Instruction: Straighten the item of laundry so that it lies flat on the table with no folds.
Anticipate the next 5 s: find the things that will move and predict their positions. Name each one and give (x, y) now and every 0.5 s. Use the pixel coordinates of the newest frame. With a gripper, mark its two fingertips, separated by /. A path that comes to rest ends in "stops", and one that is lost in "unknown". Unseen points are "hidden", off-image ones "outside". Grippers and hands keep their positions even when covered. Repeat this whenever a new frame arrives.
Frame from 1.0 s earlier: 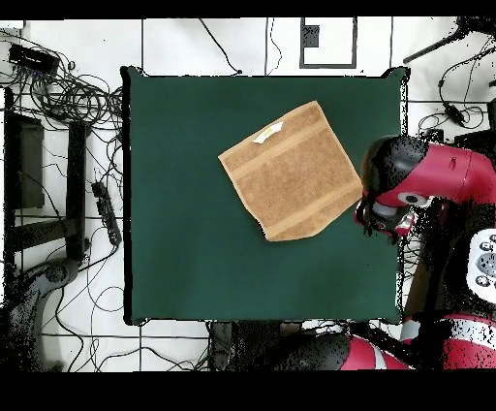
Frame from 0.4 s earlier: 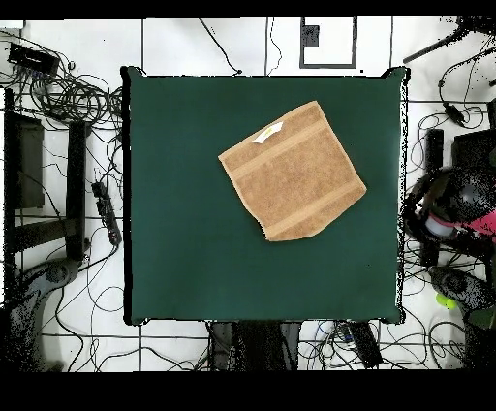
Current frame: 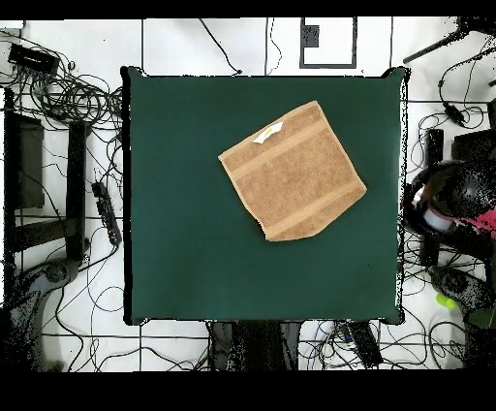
gripper: (415, 205)/(432, 214) (393, 191)/(409, 201) (370, 180)/(386, 188) (343, 171)/(360, 178) (313, 162)/(329, 168) (306, 162)/(323, 168) (311, 166)/(326, 172) (295, 166)/(310, 172) (283, 158)/(297, 165) (284, 172)/(297, 179) (288, 200)/(301, 207)

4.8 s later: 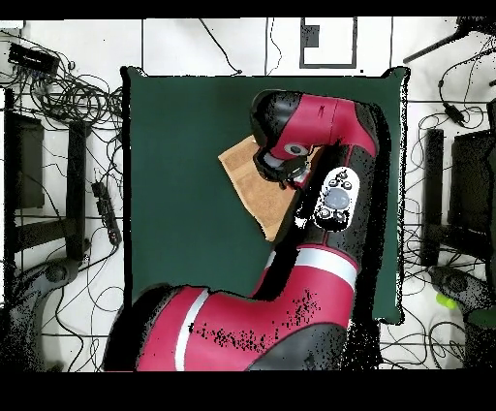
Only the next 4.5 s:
gripper: (289, 189)/(302, 197) (289, 196)/(301, 204) (290, 180)/(302, 189) (287, 180)/(299, 189) (284, 181)/(296, 190) (282, 190)/(293, 199) (280, 200)/(291, 208) (280, 214)/(291, 222) (286, 226)/(297, 233) (287, 230)/(298, 237)

